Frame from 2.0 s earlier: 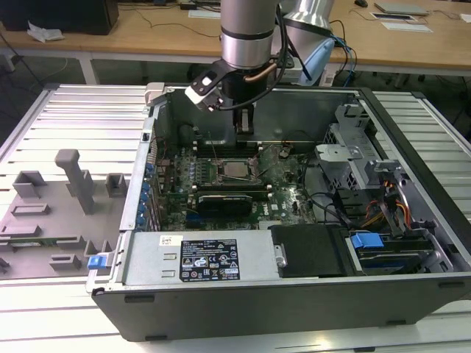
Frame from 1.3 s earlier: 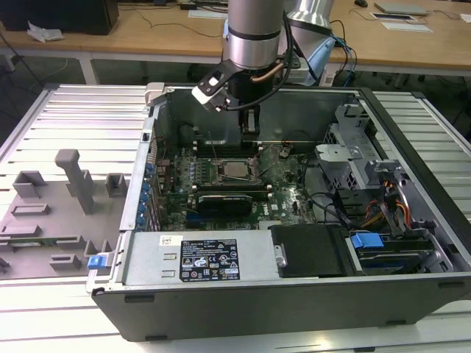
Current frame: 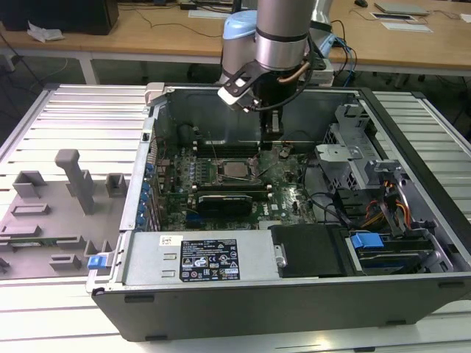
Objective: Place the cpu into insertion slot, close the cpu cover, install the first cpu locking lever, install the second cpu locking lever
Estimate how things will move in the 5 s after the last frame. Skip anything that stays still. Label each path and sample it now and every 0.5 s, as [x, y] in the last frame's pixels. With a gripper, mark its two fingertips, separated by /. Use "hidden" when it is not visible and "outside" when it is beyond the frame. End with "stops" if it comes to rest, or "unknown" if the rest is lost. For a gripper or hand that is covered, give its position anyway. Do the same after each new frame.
metal CPU socket cover: [267, 159] [267, 159] [267, 159] [267, 159] [267, 159] [265, 158] [261, 157] [256, 157] [250, 161] [244, 165] [238, 168]
gripper: [266, 148]/[266, 148] [277, 149]/[277, 148] [284, 151]/[284, 151] [284, 155]/[284, 154] [284, 155]/[284, 155] [279, 154]/[279, 154] [276, 153]/[276, 153] [270, 153]/[270, 153] [267, 153]/[267, 153] [261, 153]/[261, 152] [257, 152]/[257, 152]

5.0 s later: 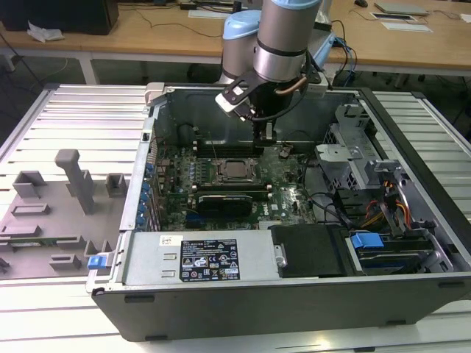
gripper: [257, 152]/[257, 152] [253, 152]/[253, 152] [249, 153]/[249, 153] [245, 154]/[245, 154] [242, 158]/[242, 158] [240, 161]/[240, 160] stops

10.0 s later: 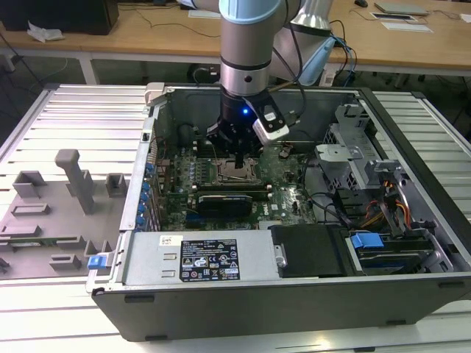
gripper: [239, 165]/[238, 165] [239, 165]/[238, 165] [239, 163]/[239, 163] [239, 163]/[239, 163] [239, 163]/[239, 163] [238, 163]/[238, 163] [236, 163]/[235, 163] [232, 163]/[232, 163] [229, 163]/[228, 163] [224, 163]/[224, 163] [222, 163]/[222, 163]

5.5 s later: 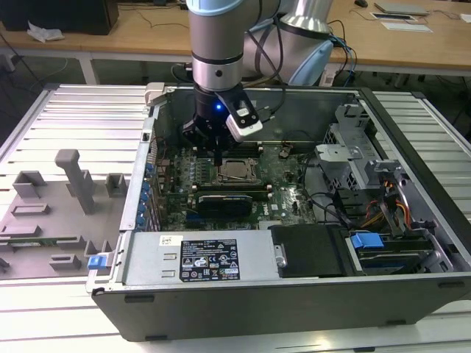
gripper: [219, 163]/[219, 163] [216, 163]/[215, 163] [212, 162]/[211, 162] [212, 157]/[212, 157] [211, 157]/[211, 157] [210, 157]/[210, 157] [210, 155]/[209, 155] [209, 154]/[208, 154] [207, 149]/[207, 149] [205, 143]/[205, 143] [204, 139]/[203, 139]

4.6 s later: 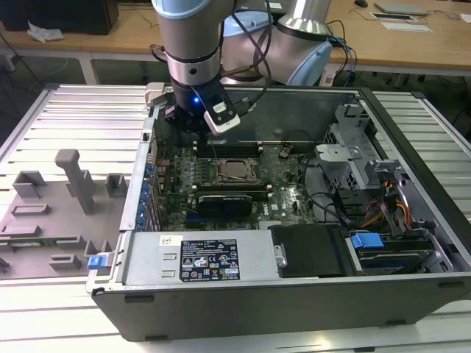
metal CPU locking lever: [213, 146] [213, 145] [214, 145] [217, 145] [222, 147] [231, 152] stops
gripper: [205, 142]/[204, 142] [204, 139]/[203, 139] [206, 139]/[206, 139] [211, 139]/[210, 139] [215, 139]/[215, 139] [220, 139]/[220, 139] [224, 139]/[224, 139] [228, 139]/[228, 139] [233, 139]/[233, 139] stops

